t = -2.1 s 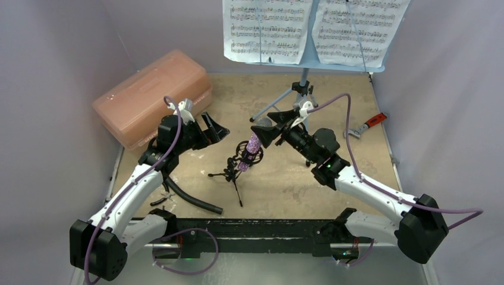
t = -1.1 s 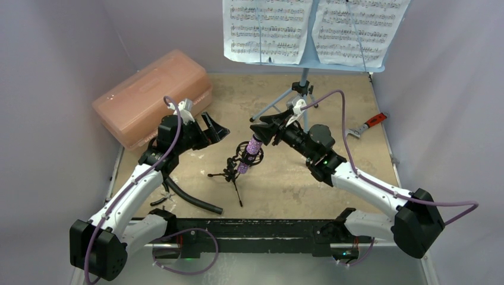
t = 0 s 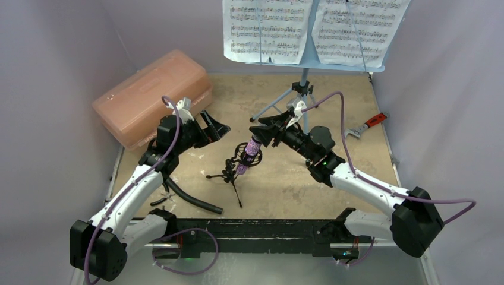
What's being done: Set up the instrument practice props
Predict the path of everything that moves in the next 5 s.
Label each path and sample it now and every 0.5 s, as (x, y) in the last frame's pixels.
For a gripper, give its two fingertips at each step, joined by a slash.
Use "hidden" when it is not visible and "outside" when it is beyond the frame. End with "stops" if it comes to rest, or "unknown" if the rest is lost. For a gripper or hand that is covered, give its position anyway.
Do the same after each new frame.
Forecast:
left gripper: (204, 112)/(230, 128) (203, 111)/(230, 128) (202, 109)/(231, 125) (201, 109)/(231, 125) (202, 111)/(230, 126) (199, 111)/(228, 126) (196, 111)/(226, 125) (196, 113)/(224, 128) (202, 120)/(228, 136) (213, 134)/(229, 149) (224, 148)/(230, 163)
right gripper: (250, 129)/(259, 120) (250, 129)/(259, 120) (251, 132)/(266, 118) (258, 132)/(274, 118) (261, 133)/(276, 118) (273, 125)/(288, 113) (285, 119)/(300, 110) (290, 124)/(308, 118) (292, 129)/(311, 124) stops

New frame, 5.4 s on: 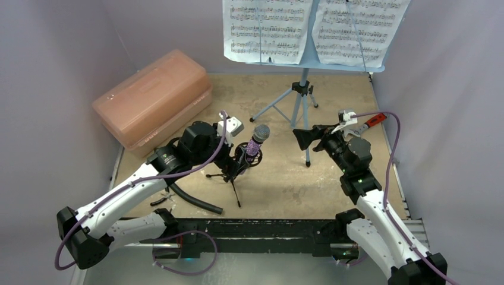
left gripper: (234, 160)/(232, 175) (225, 126)/(241, 142) (207, 105)/(232, 118) (200, 117)/(211, 125) (158, 126)/(197, 122) (160, 135)/(198, 135) (155, 140)/(192, 139) (160, 138)/(194, 138) (161, 132)/(195, 133) stops
right gripper: (293, 131)/(313, 126) (293, 130)/(314, 124) (297, 127)/(318, 123) (308, 129)/(323, 125) (319, 140)/(326, 136) (321, 139)/(359, 145) (316, 139)/(355, 140) (316, 138)/(356, 138) (315, 130)/(352, 127) (319, 127)/(357, 127) (320, 127)/(358, 127)

